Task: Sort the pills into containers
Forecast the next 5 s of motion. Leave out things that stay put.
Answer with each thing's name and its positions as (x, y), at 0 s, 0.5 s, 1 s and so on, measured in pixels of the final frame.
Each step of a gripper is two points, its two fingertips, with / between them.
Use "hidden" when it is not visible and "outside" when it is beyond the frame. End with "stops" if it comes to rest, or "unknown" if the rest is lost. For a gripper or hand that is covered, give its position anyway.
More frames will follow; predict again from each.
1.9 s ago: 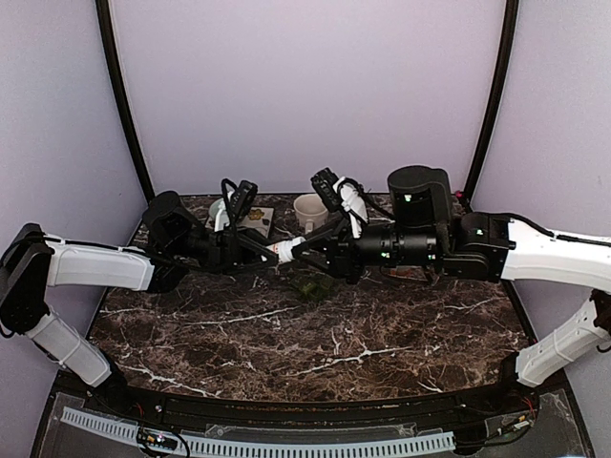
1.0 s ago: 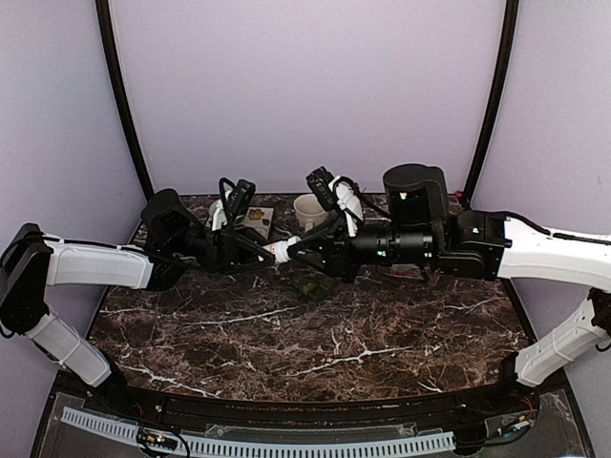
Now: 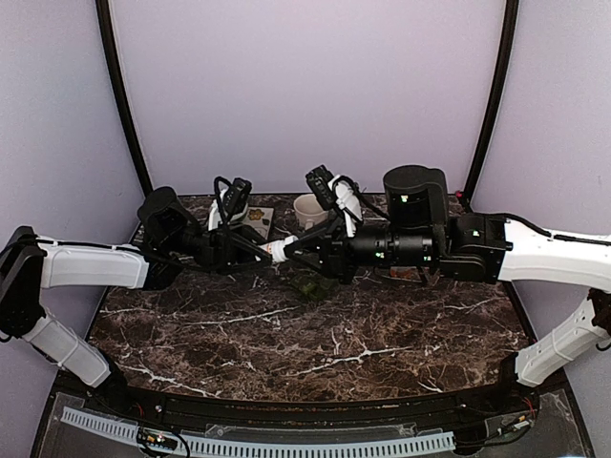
white pill bottle: (273, 251) (270, 248) (268, 246) (267, 250) (266, 253) (266, 244) (267, 232) (273, 233) (280, 235) (285, 235) (290, 234)
white bottle cap: (290, 245) (288, 241) (286, 240) (286, 244) (285, 247) (284, 236) (285, 222) (292, 224) (299, 226) (304, 228) (319, 226)
robot's left gripper: (279, 255)/(271, 260) (277, 250)/(268, 255) (276, 249)/(267, 254) (276, 250)/(266, 255) (275, 256)/(264, 260) (273, 244)/(264, 251) (277, 234)/(270, 240) (281, 235)/(274, 242) (286, 238)/(280, 244) (289, 239)/(284, 245) (291, 237)/(286, 242)
robot's right gripper: (284, 253)/(291, 245) (280, 249)/(288, 240) (279, 247)/(286, 239) (276, 251)/(284, 241) (274, 260)/(282, 248) (266, 247)/(275, 238) (271, 232)/(282, 225) (279, 229)/(290, 223) (289, 231)/(300, 225) (296, 233)/(306, 226) (304, 229)/(314, 222)

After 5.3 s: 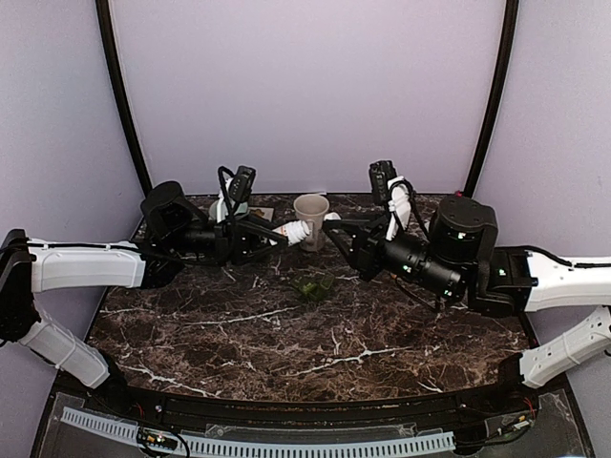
white pill bottle: (292, 233) (287, 229) (284, 229) (281, 230) (278, 231) (274, 231) (270, 231) (269, 230) stops
white bottle cap: (332, 222) hidden hidden hidden hidden (347, 322) (347, 322) hidden hidden hidden hidden
robot's left gripper: (291, 237)/(286, 242) (288, 233)/(284, 238) (281, 227)/(276, 234) (280, 230)/(275, 237) (280, 235)/(275, 241) (276, 234)/(270, 241) (271, 234)/(266, 241) (269, 234)/(264, 241) stops
robot's right gripper: (326, 223)/(336, 218) (349, 271)/(360, 267) (349, 311)/(359, 307) (340, 318)/(356, 312) (339, 315)/(359, 308) (337, 305)/(356, 297) (341, 319)/(360, 310) (341, 323)/(359, 314) stops

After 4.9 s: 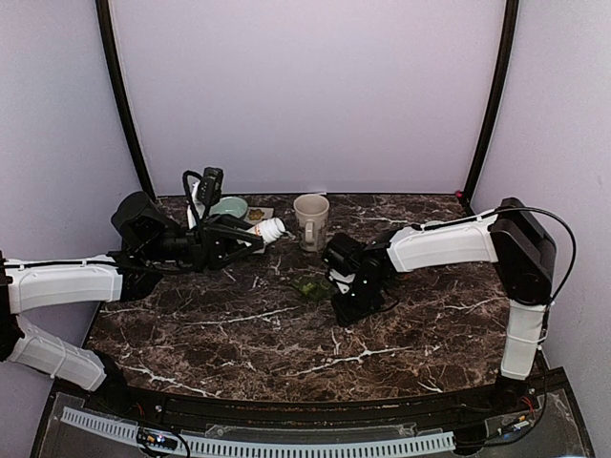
white bottle cap: hidden hidden (336, 265) (319, 221) (303, 217) (293, 220) (289, 224) (286, 226) (283, 223) (281, 229) (277, 221)
robot's right gripper: (341, 323)/(356, 316) (344, 320)/(353, 316) (331, 266)/(340, 263) (313, 223)/(320, 222) (300, 217)/(307, 215) (290, 226)/(297, 224) (286, 227)/(293, 225) (284, 228)/(291, 226) (281, 225)/(288, 222) (278, 235)/(283, 230) (274, 229)/(281, 227)

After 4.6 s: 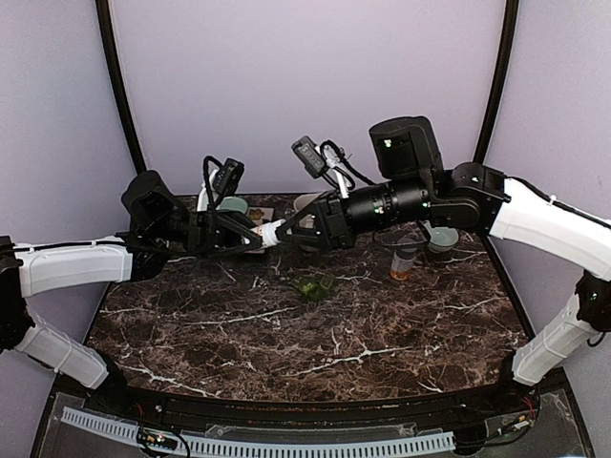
white pill bottle: (263, 237) (261, 227) (261, 222) (255, 223) (253, 219) (255, 215) (260, 216) (268, 232) (271, 240) stops
white bottle cap: (281, 230) (277, 220) (274, 217) (269, 218) (268, 212) (269, 208) (274, 209) (283, 227) (286, 236) (285, 241) (285, 242)
robot's left gripper: (270, 240)/(261, 243) (269, 232)/(262, 238) (268, 223)/(270, 233) (256, 223)/(261, 233) (253, 216)/(258, 227) (251, 210)/(255, 222) (261, 215)/(263, 226) (269, 234)/(263, 241) (271, 244)/(263, 250) stops
robot's right gripper: (277, 235)/(283, 230) (274, 227)/(281, 226) (274, 216)/(282, 221) (265, 213)/(273, 222) (262, 204)/(271, 215) (277, 190)/(292, 204) (298, 211)/(315, 208) (311, 234)/(322, 219) (287, 259)/(298, 239) (282, 258)/(293, 238) (280, 258)/(292, 238)

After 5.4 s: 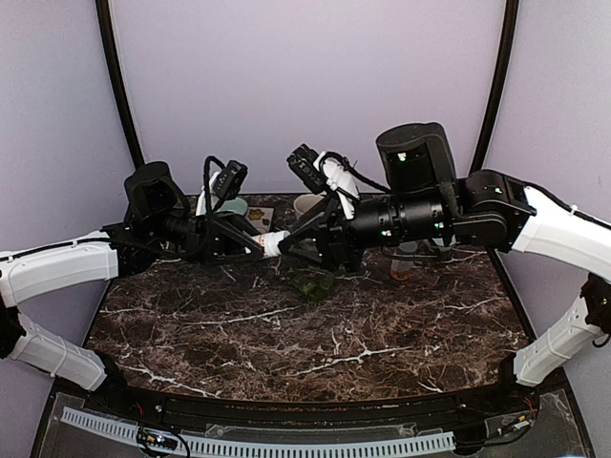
white pill bottle: (268, 244) (267, 236) (265, 226) (263, 215) (263, 212) (269, 215) (280, 228) (279, 238) (279, 242) (275, 240) (261, 223)
white bottle cap: (283, 242) (281, 234) (279, 223) (277, 211) (277, 209) (283, 211) (295, 225) (294, 237) (293, 241) (289, 239) (275, 219)
robot's left gripper: (271, 250)/(261, 254) (271, 249)/(261, 254) (267, 241)/(258, 247) (264, 214)/(261, 224) (260, 212)/(262, 224) (263, 215)/(265, 227) (282, 232)/(278, 241) (281, 242)/(273, 248) (281, 246)/(273, 252) (279, 244)/(271, 250) (263, 224)/(260, 235)
robot's right gripper: (280, 249)/(289, 232) (278, 248)/(284, 238) (271, 239)/(278, 233) (270, 204)/(278, 209) (270, 201)/(277, 210) (288, 183)/(302, 191) (302, 213)/(314, 204) (294, 250)/(304, 234) (288, 249)/(296, 237) (286, 245)/(292, 237) (274, 216)/(280, 218)

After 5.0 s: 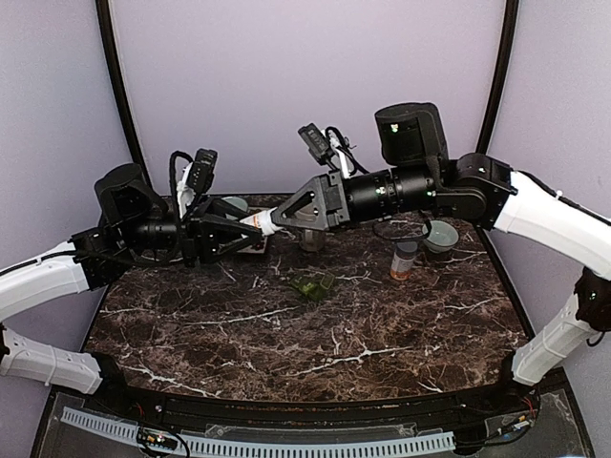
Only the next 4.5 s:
white pill bottle: (261, 223) (258, 222) (269, 229) (292, 235) (358, 238) hidden (415, 237) (412, 239) (409, 241) (407, 243)
white bottle cap: (275, 219) (273, 218) (283, 223) (291, 227) hidden hidden hidden hidden hidden (408, 235)
robot's left gripper: (263, 225)/(260, 235) (258, 222)/(260, 234) (255, 216)/(265, 240) (247, 207)/(263, 243) stops
robot's right gripper: (274, 217)/(281, 218) (271, 214)/(277, 219) (272, 218)/(279, 224) (296, 223)/(305, 226) (372, 233)/(383, 231) (412, 227)/(422, 224) (414, 228)/(424, 225) (408, 229)/(418, 226) stops

